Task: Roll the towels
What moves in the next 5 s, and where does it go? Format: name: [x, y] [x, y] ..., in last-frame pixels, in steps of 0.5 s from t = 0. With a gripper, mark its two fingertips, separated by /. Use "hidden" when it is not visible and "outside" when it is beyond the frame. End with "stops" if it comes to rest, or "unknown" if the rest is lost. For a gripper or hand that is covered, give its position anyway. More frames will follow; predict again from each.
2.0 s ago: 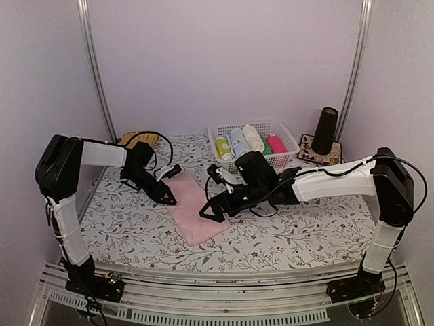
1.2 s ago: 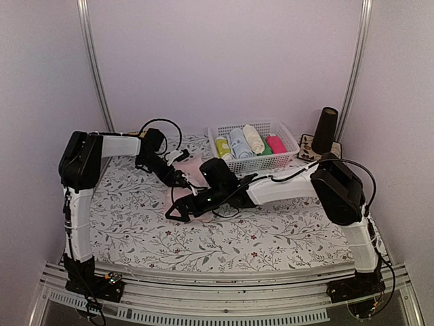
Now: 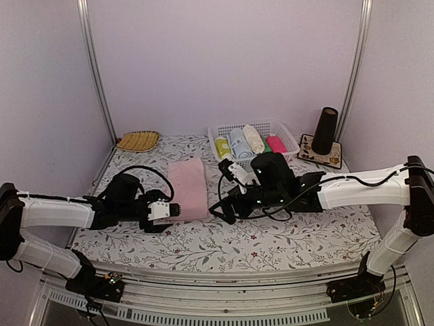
pink towel: [188, 190] [188, 190] [188, 190] [188, 190] [188, 195] [187, 201] [187, 205] [186, 207] stops
robot's left gripper: [170, 199]/[171, 224] [174, 208]/[173, 226] [178, 210]/[178, 219] [179, 216]/[179, 217] [182, 222]/[181, 223] [177, 230]/[176, 230] [175, 234]/[175, 234] [173, 238]/[173, 238] [171, 224]/[165, 240] [162, 210]/[159, 237] [165, 214]/[164, 239]
robot's right gripper: [209, 211]/[228, 195] [229, 191]/[252, 174] [235, 189]/[257, 172] [236, 192]/[258, 174] [233, 200]/[253, 179] [215, 250]/[220, 216] [194, 249]/[193, 220] [198, 238]/[197, 223] [196, 237]/[196, 236] [197, 231]/[197, 229] [198, 233]/[198, 232]

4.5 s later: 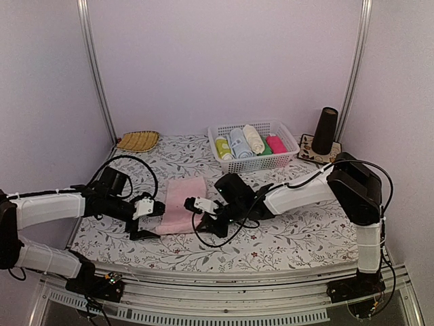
robot's left gripper: [162, 210]/[159, 237] [166, 216]/[165, 239] [170, 218]/[170, 232] [170, 221]/[171, 230] [159, 207]/[163, 226] [167, 220]/[165, 241] [174, 224]/[173, 241] [175, 225]/[174, 237] [177, 231]/[177, 232] [178, 234]/[178, 235] [174, 232]/[174, 233]
robot's right gripper: [198, 229]/[198, 228] [198, 236]/[199, 235] [198, 234]/[198, 234] [198, 236]/[199, 235] [200, 235]/[200, 235] [201, 235]/[201, 235] [201, 235]/[201, 235] [201, 235]/[201, 235] [199, 234]/[203, 234] [219, 228]/[226, 219] [208, 243]/[208, 221]

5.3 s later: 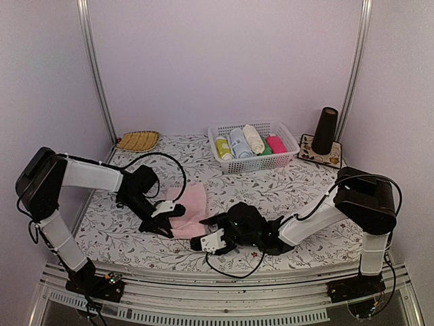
pink towel: [187, 213] [187, 213] [185, 213] [183, 213] [182, 213] [183, 213] [185, 214] [189, 214] [193, 214] [196, 215] [197, 217]
robot's left gripper: [173, 235]/[172, 236] [171, 236]/[171, 237] [171, 234]/[169, 239] [165, 210]/[162, 233] [157, 211]/[158, 237] [165, 225]/[164, 246] [169, 224]/[168, 239] [172, 227]/[171, 233] [176, 228]/[176, 230] [181, 231]/[180, 234] [178, 233]/[177, 235]
robot's right gripper: [204, 241]/[201, 221] [198, 238]/[195, 224] [196, 233]/[196, 231] [193, 229]/[193, 226] [197, 234]/[197, 233] [197, 236]/[197, 235] [198, 236]/[199, 236] [200, 237]/[201, 236] [205, 235]/[207, 232] [233, 247]/[234, 228] [223, 241]/[221, 219]

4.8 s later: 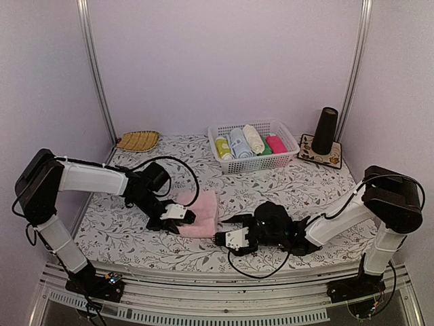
robot's left gripper: [179, 230]/[178, 233] [178, 234]/[176, 236] [177, 235]/[176, 237] [177, 235]/[176, 238] [171, 228]/[165, 244] [166, 215]/[163, 237] [173, 219]/[170, 240] [178, 217]/[175, 237] [182, 219]/[179, 235] [185, 217]/[184, 225] [190, 218]/[189, 220]
robot's right gripper: [224, 243]/[224, 221] [219, 238]/[215, 218] [210, 242]/[204, 222] [209, 239]/[207, 229] [207, 238]/[206, 232] [207, 237]/[207, 230] [207, 229]/[208, 224] [206, 227]/[207, 224] [210, 226]/[211, 224] [211, 226]/[212, 224] [214, 227]/[216, 223]

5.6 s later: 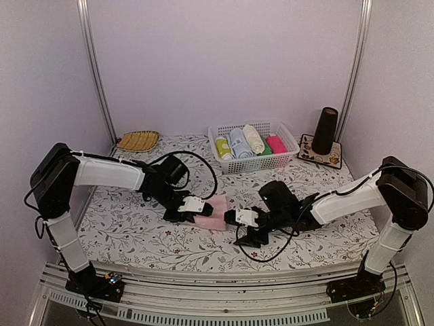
pink towel: [206, 213] [206, 212] [206, 211] [207, 212] [199, 213] [201, 213] [202, 213] [205, 213] [210, 212] [219, 209] [230, 208]
robot's left gripper: [194, 220]/[194, 221] [194, 220]/[194, 222] [194, 220]/[193, 221] [193, 219]/[188, 228] [177, 211]/[173, 229] [183, 209]/[181, 231] [191, 209]/[189, 229] [195, 206]/[194, 221] [199, 212]/[198, 214] [205, 211]/[205, 214] [217, 211]/[218, 214]
robot's right gripper: [234, 243]/[235, 224] [229, 237]/[226, 217] [222, 227]/[216, 210] [217, 222]/[215, 216] [214, 223]/[213, 216] [216, 226]/[215, 219] [215, 224]/[215, 218] [217, 224]/[216, 218] [220, 224]/[220, 217] [243, 204]/[256, 189] [251, 206]/[268, 207]

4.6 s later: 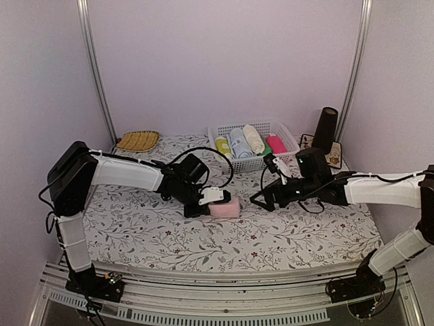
pink towel: [221, 208] [233, 207] [243, 208] [244, 211] [245, 214] [244, 215] [243, 215] [242, 216] [240, 216] [240, 212] [240, 209]
robot's left gripper: [208, 211]/[208, 213] [224, 213]/[225, 216] [231, 215]/[233, 218] [236, 219]/[237, 221] [240, 222]/[241, 224] [241, 222]/[242, 224] [239, 222]/[241, 223] [240, 224]/[241, 225] [237, 224]/[238, 224] [234, 222]/[238, 224] [207, 190]/[212, 193]
robot's right gripper: [250, 201]/[266, 190] [243, 206]/[261, 209] [247, 210]/[261, 219] [251, 212]/[261, 226] [249, 208]/[257, 224] [245, 206]/[250, 219] [240, 202]/[245, 218] [238, 206]/[247, 223] [236, 211]/[241, 221] [239, 212]/[241, 215] [240, 200]/[243, 203]

